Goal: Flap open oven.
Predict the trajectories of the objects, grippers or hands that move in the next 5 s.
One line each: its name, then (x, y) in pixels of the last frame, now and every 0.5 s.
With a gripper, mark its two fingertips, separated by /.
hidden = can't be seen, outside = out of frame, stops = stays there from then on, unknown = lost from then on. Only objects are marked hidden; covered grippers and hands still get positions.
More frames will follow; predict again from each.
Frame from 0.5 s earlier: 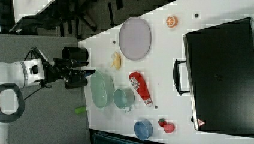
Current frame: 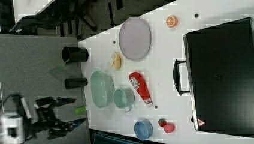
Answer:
blue oven door with black handle: (187, 78) (187, 78) (187, 78) (187, 78) (187, 78) (187, 78) (187, 78) (187, 78) (187, 78) (184, 77) (181, 76)
black robot gripper: (76, 100)/(87, 119) (88, 96)/(96, 109) (100, 92)/(105, 100) (111, 88)/(115, 91) (138, 86)/(135, 87) (158, 85)/(152, 85) (173, 84)/(164, 83) (188, 82)/(177, 82) (188, 81)/(177, 82) (181, 80)/(174, 80) (175, 79)/(170, 79)

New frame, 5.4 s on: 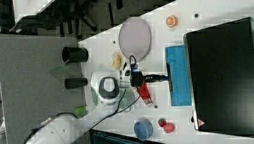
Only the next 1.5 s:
black robot gripper: (169, 78)/(167, 78) (171, 79)/(169, 79) (166, 77)/(164, 78) (144, 69)/(137, 72)

